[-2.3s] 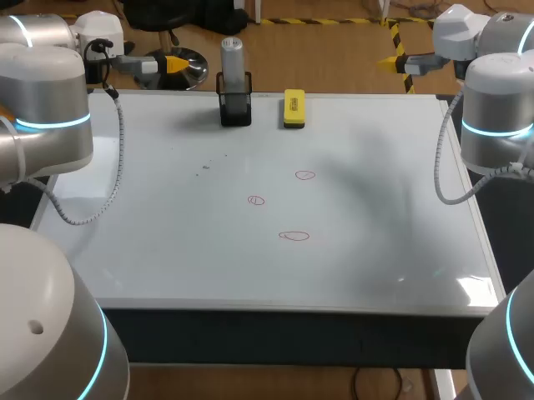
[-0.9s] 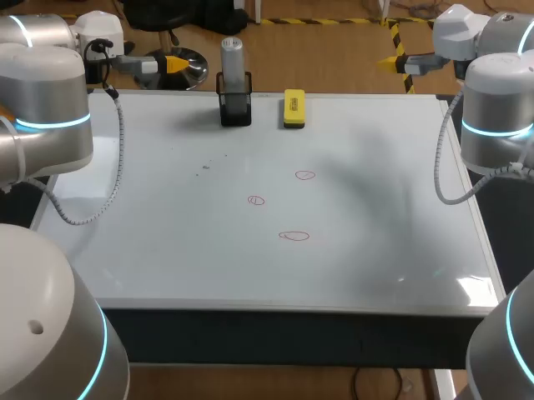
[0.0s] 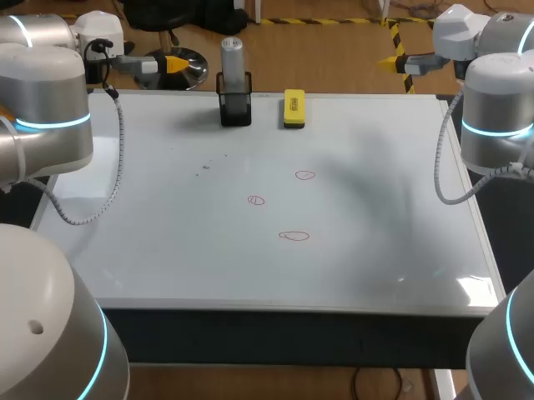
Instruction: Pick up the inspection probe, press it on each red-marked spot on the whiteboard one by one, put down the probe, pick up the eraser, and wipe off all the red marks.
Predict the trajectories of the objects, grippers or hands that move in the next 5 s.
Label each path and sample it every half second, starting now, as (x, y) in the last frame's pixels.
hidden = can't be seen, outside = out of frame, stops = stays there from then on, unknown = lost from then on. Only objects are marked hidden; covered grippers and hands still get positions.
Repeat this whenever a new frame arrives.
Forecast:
grey cylindrical inspection probe: (234, 78) (234, 78) (234, 78) (234, 78) (234, 78) (234, 78) (235, 80) (236, 75) (237, 64) (230, 55) (218, 46)
robot's left gripper: (157, 53) (171, 54) (189, 57) (214, 62) (237, 67) (248, 69) (248, 68) (247, 69) (247, 51) (245, 32) (237, 21)

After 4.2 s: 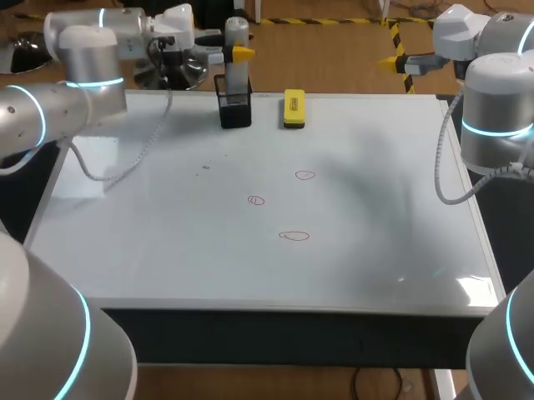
grey cylindrical inspection probe: (237, 60) (225, 51) (214, 43) (196, 45) (174, 78) (172, 92) stops
robot's left gripper: (247, 42) (243, 26) (231, 16) (206, 25) (184, 59) (182, 72) stops
robot's right gripper: (405, 45) (405, 45) (405, 45) (405, 45) (405, 45) (405, 45) (405, 45) (394, 34) (361, 20) (340, 28) (324, 37)

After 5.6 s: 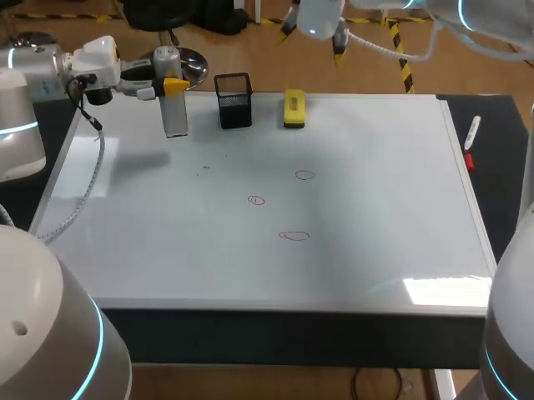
yellow whiteboard eraser: (294, 108) (294, 108) (294, 108) (294, 108) (294, 108) (294, 108) (293, 108) (292, 107) (302, 104) (318, 98) (335, 94)
robot's right gripper: (309, 55) (300, 65) (298, 84) (295, 97) (295, 101) (290, 103) (294, 108) (294, 108) (299, 97) (317, 94) (340, 94)

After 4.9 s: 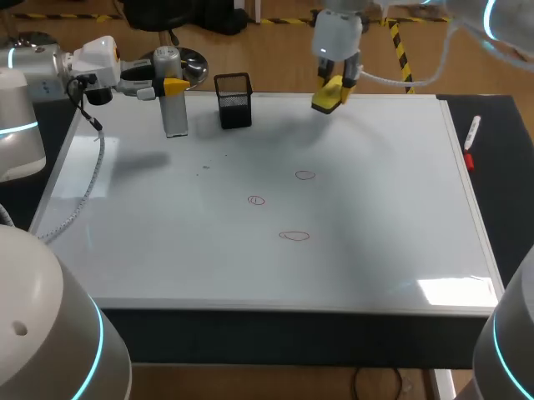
grey cylindrical inspection probe: (171, 92) (171, 92) (171, 92) (171, 92) (171, 92) (171, 92) (171, 92) (193, 108) (225, 132) (248, 151) (251, 157)
yellow whiteboard eraser: (330, 94) (353, 92) (360, 94) (377, 107) (409, 117) (423, 123) stops
robot's left gripper: (181, 72) (181, 72) (181, 72) (181, 72) (181, 72) (181, 72) (181, 72) (201, 83) (237, 117) (261, 136) (262, 142)
robot's right gripper: (335, 94) (358, 91) (364, 93) (378, 105) (414, 116) (428, 123) stops

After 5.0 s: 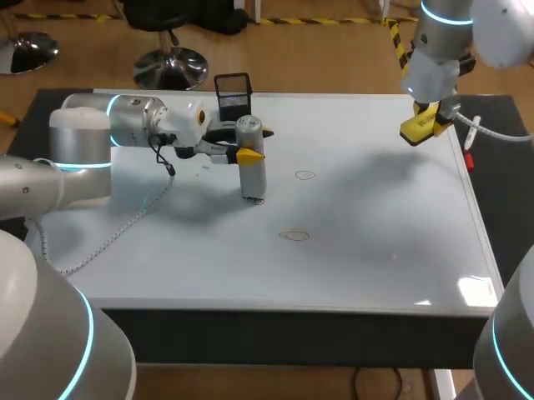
grey cylindrical inspection probe: (251, 157) (249, 156) (243, 145) (220, 128) (183, 110) (165, 102) (160, 102) stops
yellow whiteboard eraser: (424, 124) (424, 124) (424, 124) (424, 124) (424, 124) (421, 124) (417, 123) (390, 126) (347, 145) (306, 171) (273, 189)
robot's left gripper: (262, 142) (261, 145) (259, 137) (226, 109) (188, 87) (167, 82) stops
robot's right gripper: (429, 124) (429, 124) (429, 124) (429, 124) (429, 124) (429, 124) (430, 124) (394, 123) (350, 145) (306, 169) (272, 190)

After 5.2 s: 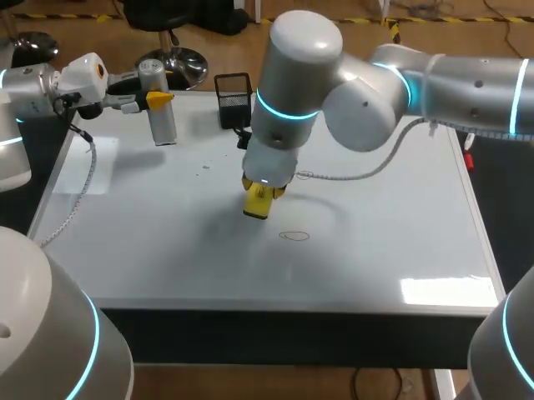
yellow whiteboard eraser: (260, 197) (252, 193) (243, 197) (243, 199) (251, 200) (264, 202) (271, 184) (301, 162) (337, 140) (390, 127) (412, 118)
robot's right gripper: (263, 191) (254, 187) (245, 194) (245, 196) (253, 198) (267, 200) (272, 190) (292, 154) (340, 136) (394, 124) (423, 116)

